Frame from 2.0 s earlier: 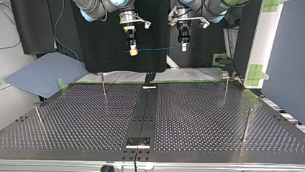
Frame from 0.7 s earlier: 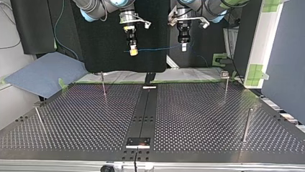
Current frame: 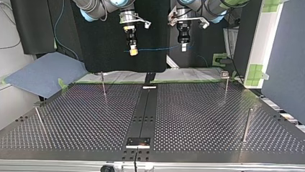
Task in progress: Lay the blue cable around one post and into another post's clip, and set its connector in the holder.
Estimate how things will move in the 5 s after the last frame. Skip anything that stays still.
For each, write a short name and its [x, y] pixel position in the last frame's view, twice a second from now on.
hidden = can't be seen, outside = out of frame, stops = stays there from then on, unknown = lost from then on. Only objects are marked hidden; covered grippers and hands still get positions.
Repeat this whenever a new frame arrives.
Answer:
blue cable: [173, 48] [173, 48] [179, 42] [174, 47] [179, 54] [184, 62] [189, 71] [196, 75] [204, 84] [215, 94] [223, 101]
robot's left gripper: [183, 50] [180, 51] [178, 46] [177, 53] [185, 60] [200, 68] [223, 82] [244, 86] [260, 99] [284, 117] [294, 128]
robot's right gripper: [134, 52] [138, 48] [140, 44] [139, 47] [140, 50] [141, 61] [144, 66] [149, 73] [153, 80] [159, 86] [162, 90]

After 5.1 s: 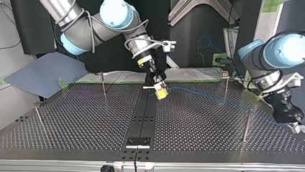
blue cable: [224, 102] [227, 108] [226, 111] [223, 114] [220, 117] [218, 116] [216, 115] [213, 113] [210, 109] [203, 111] [196, 109]
robot's left gripper: [296, 131] outside [288, 134] [274, 131] [268, 131] [269, 126] [262, 127] [260, 127] [263, 127] [255, 125] [246, 118]
robot's right gripper: [163, 92] [164, 104] [165, 114] [159, 114] [157, 109] [157, 108] [157, 106] [154, 100] [148, 92] [135, 85] [119, 82]

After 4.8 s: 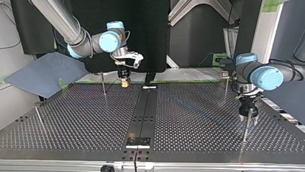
blue cable: [199, 109] [192, 108] [185, 104] [181, 103] [177, 95] [169, 91] [164, 89] [173, 87] [181, 86] [187, 85] [190, 87]
robot's left gripper: [249, 122] [248, 117] [246, 117] [246, 117] [245, 116] [245, 117] [245, 117] [245, 117] [245, 117] [245, 116] [241, 112]
robot's right gripper: [127, 82] [106, 82] [92, 73] [82, 65] [74, 55] [61, 52] [55, 50] [64, 56] [73, 59] [78, 60] [79, 60]

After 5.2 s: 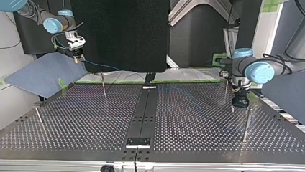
robot's left gripper: [240, 112] [240, 112] [248, 113] [244, 107] [244, 100] [242, 100] [242, 98] [248, 90] [272, 95] [273, 103] [255, 92]

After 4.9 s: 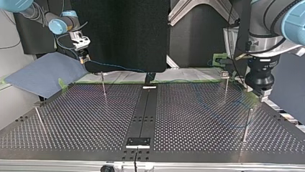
robot's left gripper: [257, 94] [252, 90] [259, 84] [259, 80] [259, 80] [259, 80] [254, 86] [230, 80] [197, 70] [186, 56] [168, 52]

